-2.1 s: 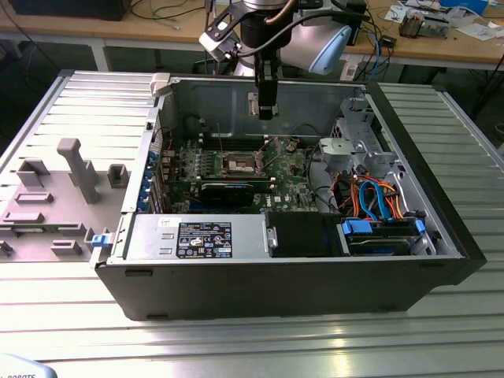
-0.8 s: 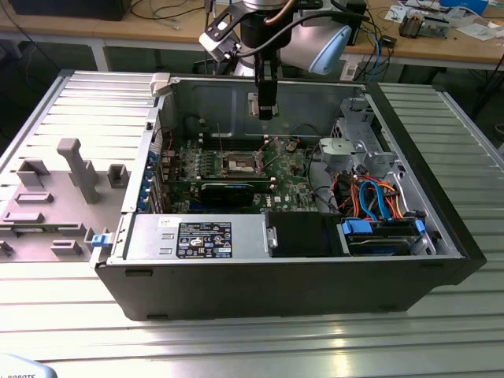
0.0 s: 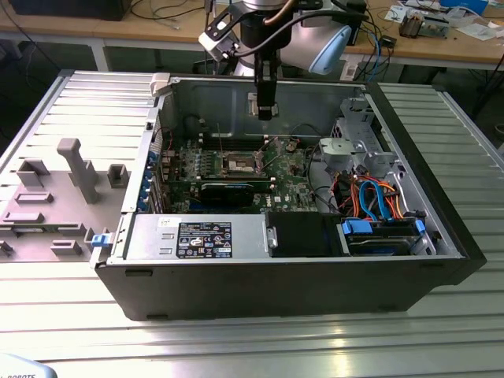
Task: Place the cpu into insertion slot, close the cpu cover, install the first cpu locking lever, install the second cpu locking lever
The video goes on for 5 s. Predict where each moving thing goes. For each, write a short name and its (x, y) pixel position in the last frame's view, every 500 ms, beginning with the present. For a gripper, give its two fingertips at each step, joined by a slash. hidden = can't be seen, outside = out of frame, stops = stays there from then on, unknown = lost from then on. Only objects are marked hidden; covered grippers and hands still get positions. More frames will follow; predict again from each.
silver cpu chip: (263, 105) (263, 107) (262, 109) (262, 109) (262, 111) (261, 114) (261, 116) (260, 117) (260, 118) (258, 122) (256, 126)
gripper: (264, 120)/(264, 105) (263, 125)/(264, 110) (263, 127)/(263, 111) (263, 127)/(263, 112) (263, 127)/(263, 112) (262, 129)/(262, 113) (262, 131)/(262, 116) (262, 132)/(262, 116) (262, 133)/(261, 117) (260, 134)/(258, 119) (259, 138)/(256, 122)

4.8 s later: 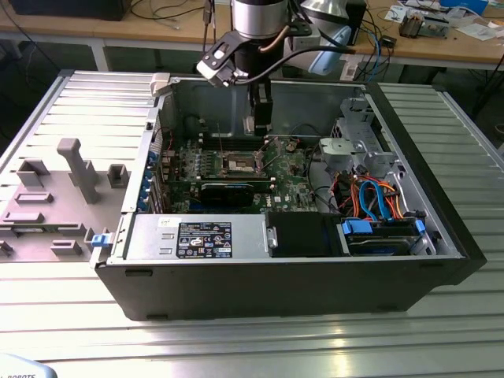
silver cpu chip: (257, 124) (254, 129) (251, 134) (248, 139) (248, 139) (247, 141) (247, 144) (246, 148) (245, 151) stops
gripper: (260, 136)/(257, 121) (258, 139)/(256, 124) (257, 143)/(255, 128) (251, 149)/(249, 134) (249, 151)/(248, 136) (249, 152)/(248, 136) (249, 156)/(248, 141) (248, 161)/(247, 146) (246, 163)/(245, 147) stops

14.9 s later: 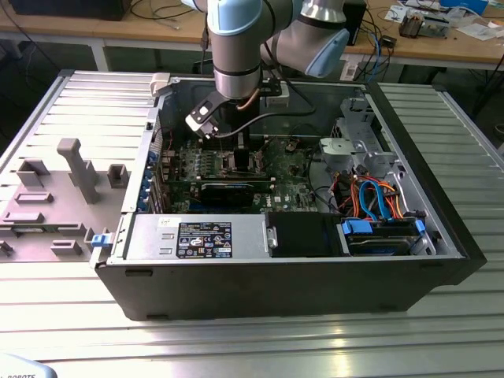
gripper: (242, 173)/(241, 156) (242, 173)/(241, 156) (242, 174)/(241, 155) (242, 172)/(241, 153) (241, 168)/(241, 149) (240, 162)/(240, 148) (242, 159)/(241, 153) stops

